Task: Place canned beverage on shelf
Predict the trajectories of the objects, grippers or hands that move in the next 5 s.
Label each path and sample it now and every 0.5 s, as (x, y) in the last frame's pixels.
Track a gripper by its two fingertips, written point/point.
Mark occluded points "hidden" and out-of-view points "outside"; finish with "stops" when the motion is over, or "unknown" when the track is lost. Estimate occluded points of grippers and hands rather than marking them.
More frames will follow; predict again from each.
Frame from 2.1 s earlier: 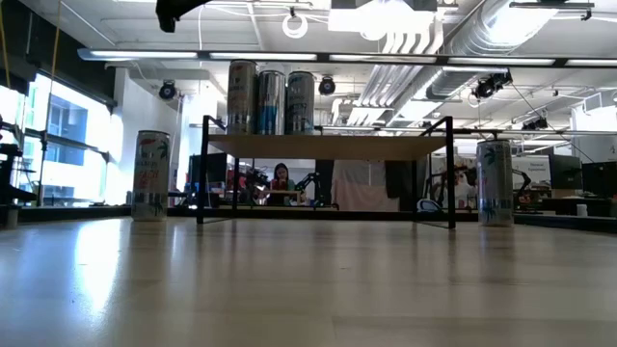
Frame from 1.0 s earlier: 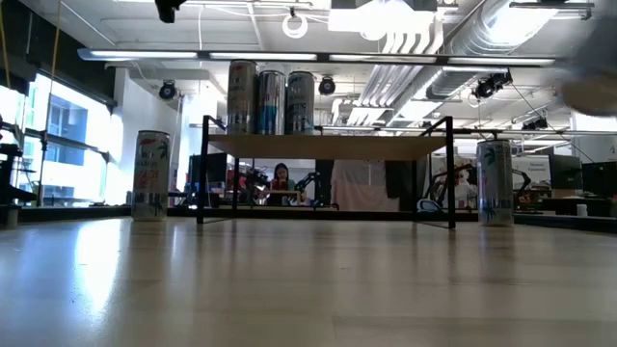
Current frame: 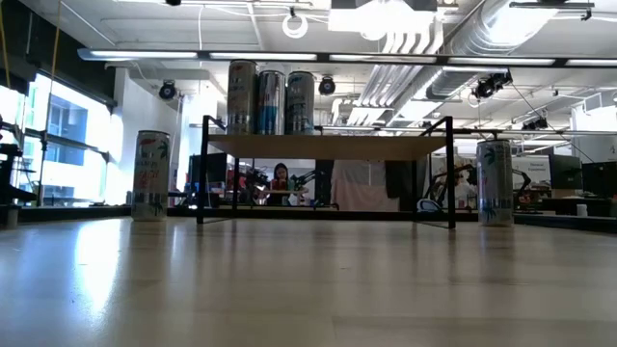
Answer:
silver beverage can with blue band: hidden hidden hidden hidden (339, 73) (340, 79) (343, 83) (343, 83) (342, 84) (342, 88) (344, 90)
robot's left gripper: outside outside outside outside outside (296, 44)/(299, 40) (315, 77)/(315, 77) (311, 89)/(311, 89) (311, 100)/(311, 100) stops
robot's right gripper: outside outside outside outside/(378, 20) (347, 47)/(362, 60) (347, 53)/(363, 66) (348, 57)/(365, 70) (347, 55)/(363, 70) (346, 57)/(364, 71) (349, 61)/(366, 76) (351, 67)/(369, 80)

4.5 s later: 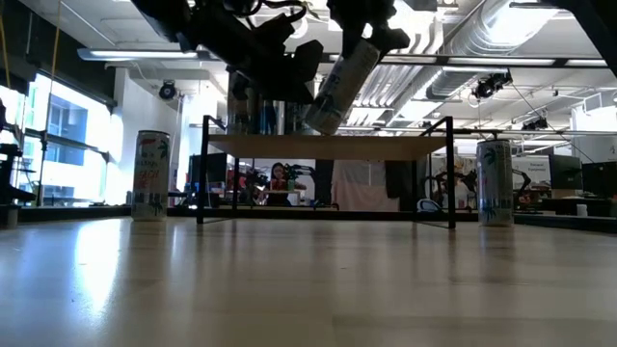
silver beverage can with blue band: (342, 88) (344, 90) (345, 92) (346, 92) (346, 93) (345, 93) (351, 110) (353, 154) (384, 200) (385, 211) (391, 212)
robot's left gripper: (312, 101)/(312, 101) (313, 100)/(313, 100) (312, 103)/(312, 103) (320, 105)/(320, 105) (320, 106)/(320, 106) (320, 107)/(320, 107) (323, 107)/(323, 107) (323, 104)/(323, 104) (327, 54)/(327, 54) outside outside
robot's right gripper: (349, 61)/(366, 76) (351, 67)/(369, 80) (350, 65)/(368, 79) (350, 65)/(368, 79) (348, 67)/(366, 80) (348, 67)/(365, 80) (344, 66)/(364, 81) (350, 56)/(368, 70) (373, 5)/(387, 22) (391, 7)/(407, 28) (366, 70)/(412, 114)

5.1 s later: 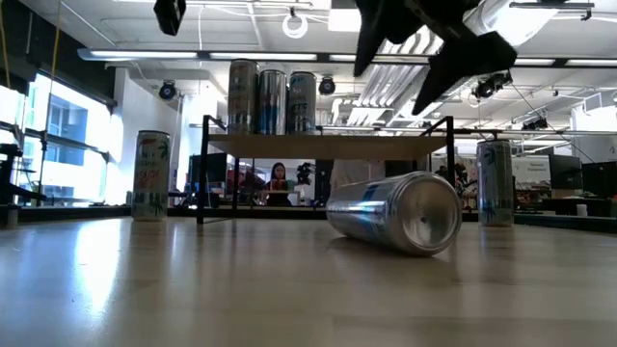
silver beverage can with blue band: (393, 212) (398, 212) (409, 208) (469, 177) (469, 104) (349, 54) (360, 46) (344, 54) (319, 74) (310, 90) (308, 94)
robot's right gripper: (361, 78)/(412, 114) (361, 183)/(417, 186) (359, 217)/(413, 221) (426, 190)/(457, 188) (436, 52)/(452, 100) (321, 34)/(333, 55) (349, 27)/(359, 49) (327, 40)/(342, 54) (304, 70)/(322, 80) (295, 84)/(313, 92) (296, 86)/(313, 93)

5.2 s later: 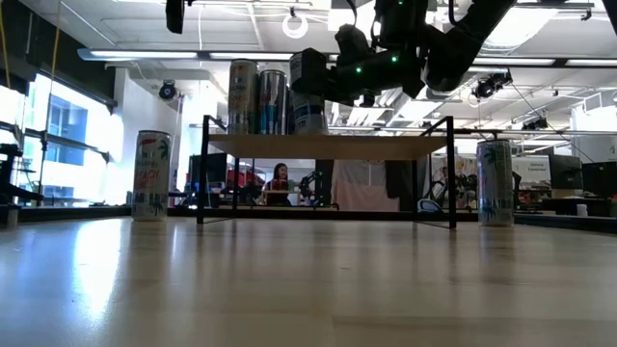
silver beverage can with blue band: (308, 94) (308, 94) (318, 93) stops
robot's right gripper: (296, 87)/(313, 94) (296, 89)/(313, 96) (292, 91)/(315, 98) (297, 89)/(320, 95) (313, 83)/(331, 88) (340, 72)/(349, 83) (350, 46)/(355, 71) (349, 42)/(355, 66) (339, 43)/(341, 66) (321, 46)/(318, 73) (318, 49)/(314, 75)

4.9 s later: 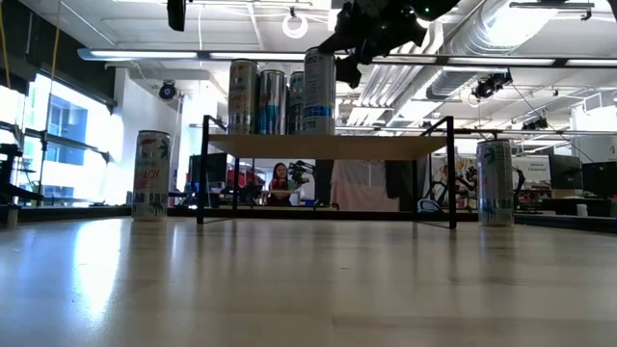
silver beverage can with blue band: (319, 92) (318, 91) (326, 93) (318, 78) (315, 92) (313, 96) stops
robot's right gripper: (319, 50)/(316, 76) (311, 54)/(308, 80) (312, 63)/(316, 82) (301, 49)/(321, 64) (298, 72)/(321, 83) (296, 72)/(321, 85) (294, 71)/(320, 84) (292, 73)/(317, 85) (296, 69)/(324, 82) (299, 34)/(327, 57) (329, 34)/(357, 47)

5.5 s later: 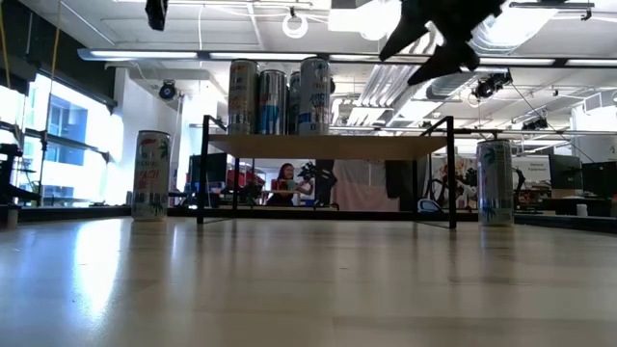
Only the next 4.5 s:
silver beverage can with blue band: (314, 97) (314, 97) (314, 97) (314, 97) (313, 97) (311, 96) (308, 96) (304, 96) stops
robot's right gripper: (380, 59)/(405, 83) (361, 43)/(384, 69) (342, 92)/(344, 93) (337, 104)/(337, 104) (330, 106)/(330, 106) (327, 104)/(327, 104) (322, 98)/(322, 98) (319, 99)/(319, 99) (318, 96)/(318, 96) (310, 92)/(310, 92)

